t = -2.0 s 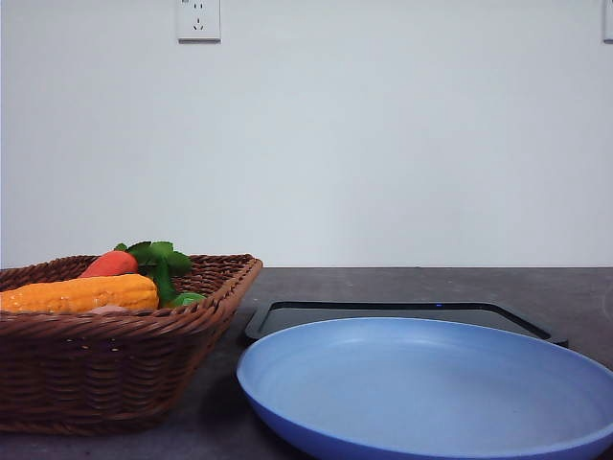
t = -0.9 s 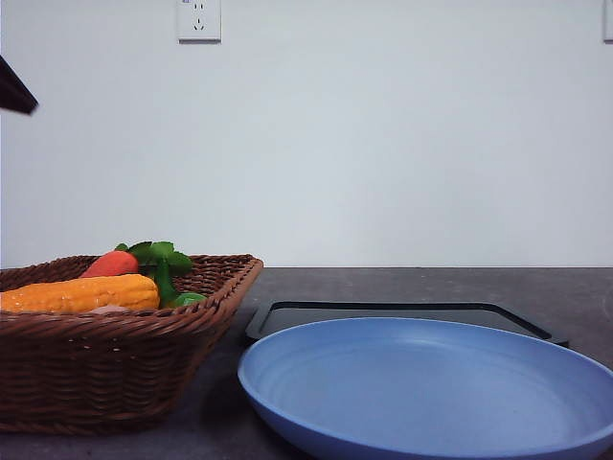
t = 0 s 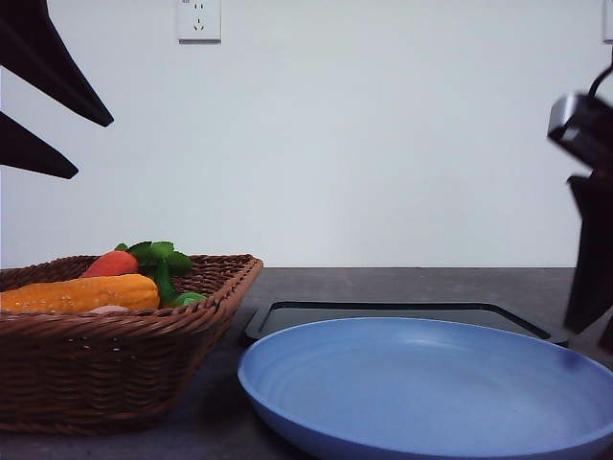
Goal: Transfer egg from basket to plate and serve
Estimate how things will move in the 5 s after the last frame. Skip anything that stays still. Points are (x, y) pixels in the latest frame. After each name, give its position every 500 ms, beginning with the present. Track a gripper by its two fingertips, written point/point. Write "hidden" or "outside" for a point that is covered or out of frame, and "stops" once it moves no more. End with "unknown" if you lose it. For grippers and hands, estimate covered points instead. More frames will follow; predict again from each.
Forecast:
brown egg: (108, 330) (108, 330) (108, 330) (108, 330) (110, 322) (126, 262) (189, 188) (343, 106) (433, 218) (429, 263) (437, 275)
blue plate: (430, 391) (425, 391) (462, 325) (483, 280) (488, 269) (490, 271) (484, 265) (465, 247) (463, 256) (453, 278) (419, 280)
left gripper: (110, 123)/(75, 174) (110, 123)/(75, 174) (118, 174)/(54, 230) (147, 262)/(70, 296) (158, 334)/(80, 338) (178, 267)/(102, 268) (241, 185)/(169, 191) (392, 92)/(326, 115) (495, 190)/(423, 196) (466, 81)/(399, 115) outside
right gripper: (570, 331)/(602, 349) (545, 386)/(565, 402) (590, 303)/(599, 319) (611, 250)/(611, 267) (611, 237)/(611, 254) outside outside (601, 230)/(611, 247) (607, 239)/(611, 256) (586, 270)/(602, 285) (511, 279)/(523, 285)

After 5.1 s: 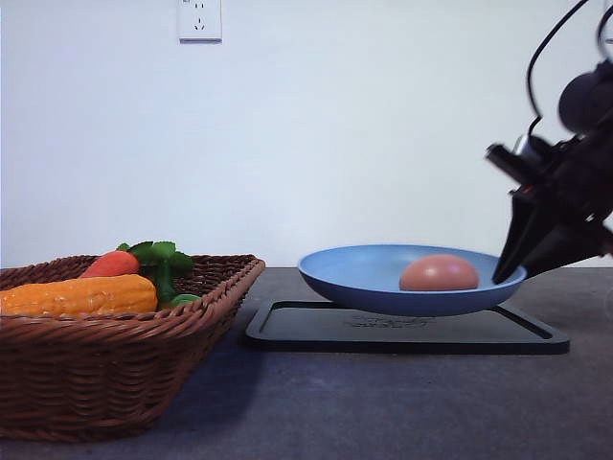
brown egg: (439, 277) (426, 304) stops
blue plate: (412, 280) (407, 306) stops
right gripper: (496, 281)/(508, 285) (488, 308)/(500, 310) (483, 274)/(510, 290) (531, 155)/(543, 162) (534, 79)/(543, 83) (570, 76)/(576, 82) (583, 103)/(588, 111) (583, 103)/(588, 111) (583, 103)/(588, 111) (583, 103)/(588, 111) outside

